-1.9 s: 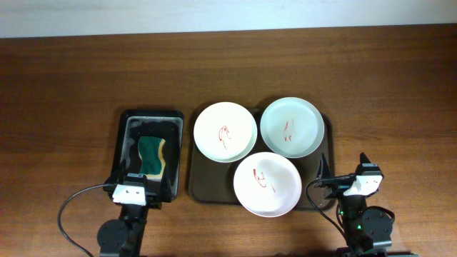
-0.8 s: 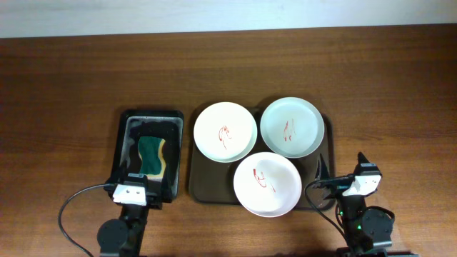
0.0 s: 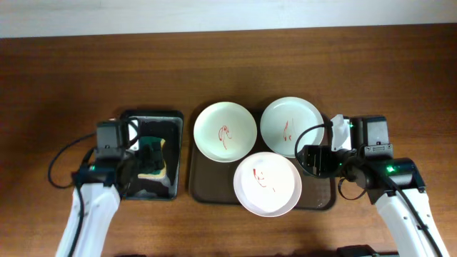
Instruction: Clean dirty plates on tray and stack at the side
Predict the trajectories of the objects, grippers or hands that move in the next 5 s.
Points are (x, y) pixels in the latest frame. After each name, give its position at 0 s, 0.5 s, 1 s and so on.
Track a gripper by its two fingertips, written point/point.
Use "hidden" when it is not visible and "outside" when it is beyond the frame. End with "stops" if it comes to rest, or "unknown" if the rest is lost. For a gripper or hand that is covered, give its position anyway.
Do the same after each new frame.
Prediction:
green and yellow sponge: (151, 157) (149, 153) (185, 148) (221, 143) (234, 157) (241, 175) (246, 184) (236, 179) (199, 165) (164, 155) (163, 160)
pale pink plate: (267, 184) (267, 184) (262, 183) (257, 181) (252, 180) (248, 179) (246, 178) (245, 177) (248, 176) (263, 161) (262, 139)
cream plate: (225, 132) (225, 132) (224, 129) (224, 127) (225, 123) (226, 119) (226, 116) stops
robot's left gripper: (124, 157)/(159, 152) (148, 155)/(148, 155) (173, 166)/(173, 166) (196, 142)/(196, 142) (262, 182)/(262, 182) (245, 181)/(245, 181) (234, 172)/(234, 172) (246, 181)/(246, 181) (205, 159)/(205, 159) (161, 156)/(162, 155) (154, 176)/(170, 173)
robot's right gripper: (298, 157)/(331, 157) (298, 163)/(329, 163) (298, 181)/(309, 182) (289, 180)/(289, 180) (287, 177)/(287, 177) (279, 174)/(288, 175) (274, 175)/(274, 175) (274, 176)/(274, 176) (272, 175)/(275, 175) (295, 160)/(295, 160) (292, 138)/(292, 138)

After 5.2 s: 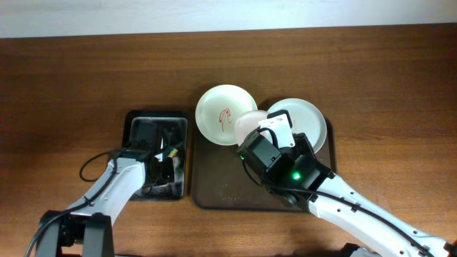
green and yellow sponge: (163, 161) (162, 171) (162, 171) (162, 171) (162, 171) (162, 171) (162, 171) (163, 171) (164, 165) (161, 136) (152, 119)
pale pink plate: (262, 131) (262, 131) (272, 129) (337, 127) (384, 127) (378, 129) stops
cream plate: (226, 114) (226, 114) (226, 114) (226, 114) (226, 114) (226, 114) (230, 149) (239, 176) (238, 175) (235, 168) (233, 158)
robot's left gripper: (160, 177)/(163, 177) (154, 157)/(176, 153) (147, 162)/(179, 157) (142, 155)/(176, 150) (142, 155)/(176, 150) (142, 157)/(176, 152) (142, 157)/(176, 152) (159, 167)/(168, 166) (163, 173)/(163, 173) (156, 136)/(156, 136) (152, 125)/(152, 125)
robot's right gripper: (295, 136)/(295, 136) (295, 136)/(295, 136) (294, 132)/(294, 132) (388, 131)/(388, 131) (339, 108)/(353, 121) (246, 108)/(264, 101) (265, 163)/(267, 162) (268, 171)/(268, 171) (268, 172)/(268, 172) (262, 155)/(262, 155) (262, 151)/(262, 151)

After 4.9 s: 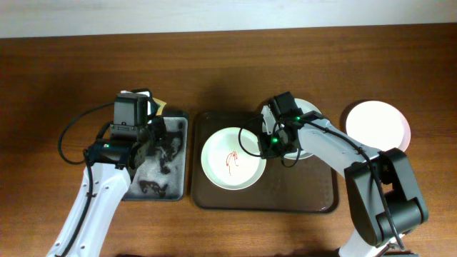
green and yellow sponge: (152, 119) (156, 129) (164, 152) (212, 157) (232, 169) (237, 167) (243, 153) (242, 155) (238, 161) (213, 148) (164, 146)
robot's left gripper: (152, 125)/(152, 125) (152, 125)/(152, 125) (161, 156)/(161, 156) (236, 154)/(236, 154) (230, 158)/(230, 158) (225, 151)/(225, 151) (242, 151)/(242, 151) (215, 160)/(215, 160) (235, 164)/(235, 164) (209, 150)/(209, 150) (160, 148)/(160, 148)
robot's right gripper: (262, 151)/(262, 151) (262, 151)/(262, 151) (262, 151)/(262, 151) (262, 152)/(263, 152) (263, 153)/(263, 153) (264, 153)/(264, 153) (265, 156)/(265, 156) (264, 158)/(264, 158) (264, 159)/(266, 158) stops

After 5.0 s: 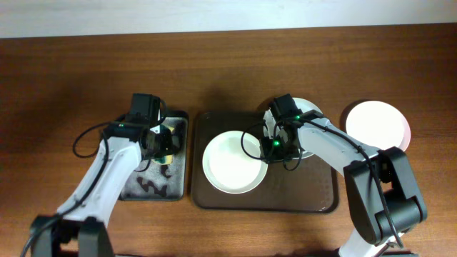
green and yellow sponge: (164, 146) (165, 151) (166, 155) (166, 158) (166, 162) stops
cream plate: (235, 162) (235, 162) (235, 162) (235, 162) (235, 162) (235, 164) (231, 132) (247, 115) (325, 110) (375, 125) (376, 125)
robot's left gripper: (160, 148)/(160, 148) (151, 169)/(175, 166) (162, 172)/(165, 171) (150, 140)/(182, 136) (165, 144)/(166, 143) (147, 162)/(180, 157) stops
robot's right gripper: (262, 159)/(269, 158) (262, 159)/(269, 158) (262, 158)/(268, 158) (262, 158)/(268, 158) (262, 158)/(268, 158) (261, 161)/(262, 161) (263, 122)/(263, 122) (261, 116)/(261, 116) (359, 116)/(359, 116) (383, 119)/(392, 133) (320, 125)/(327, 127)

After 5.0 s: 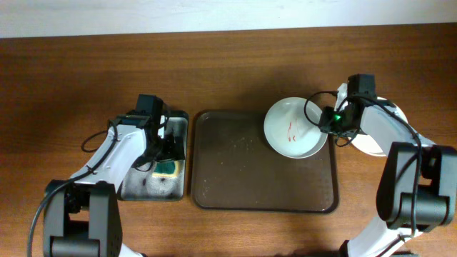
green and yellow sponge: (166, 164) (166, 164) (166, 164) (166, 165) (165, 166) (166, 165) (166, 167) (166, 169) (166, 166) (155, 120) (144, 104)
pale blue plate: (296, 127) (255, 146) (249, 146) (245, 146) (245, 146) (245, 146) (246, 146) (246, 146) (246, 146) (245, 144) (245, 141)
robot's left gripper: (148, 161)/(181, 156) (148, 161)/(181, 156) (148, 161)/(181, 156) (152, 158)/(179, 154) (149, 160)/(181, 155) (167, 150)/(168, 150) (152, 167)/(177, 163) (149, 166)/(177, 162) (165, 162)/(165, 162) (150, 118)/(150, 118) (140, 103)/(140, 103)
robot's right gripper: (320, 125)/(327, 127) (279, 141)/(288, 143) (278, 141)/(278, 141) (274, 145)/(274, 145) (274, 145)/(274, 145) (274, 146)/(274, 146) (274, 147)/(275, 147) (274, 147)/(275, 147) (274, 147)/(275, 147) (274, 143)/(274, 143) (274, 140)/(274, 140)

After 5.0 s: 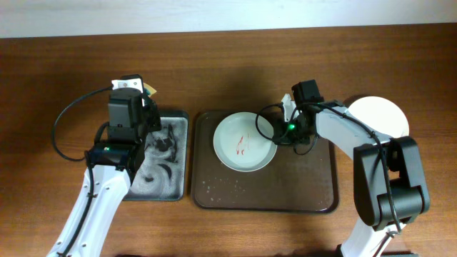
green and yellow sponge: (144, 104) (144, 103) (162, 148) (185, 152) (208, 155) (215, 154) (203, 151) (168, 147) (169, 153) (169, 157) (168, 160)
pale blue plate: (245, 141) (245, 141) (245, 141) (240, 147) (236, 152) (232, 153) (232, 152) (239, 149) (258, 126) (289, 108) (364, 106)
robot's left gripper: (140, 103)/(140, 103) (140, 102)/(140, 102) (157, 145)/(157, 145) (233, 150)/(233, 150) (241, 141)/(241, 141) (221, 145)/(221, 145) (208, 136)/(208, 136) (167, 145)/(167, 145) (154, 156)/(181, 152) (169, 153)/(170, 153) (169, 160)/(169, 160)
robot's right gripper: (274, 140)/(274, 140) (274, 140)/(274, 140) (273, 140)/(274, 140) (262, 146)/(262, 146) (262, 146)/(262, 146) (261, 147)/(261, 147) (260, 147)/(263, 147) (266, 151)/(266, 151) (299, 123)/(299, 123) (306, 110)/(306, 110) (387, 111)/(387, 111)

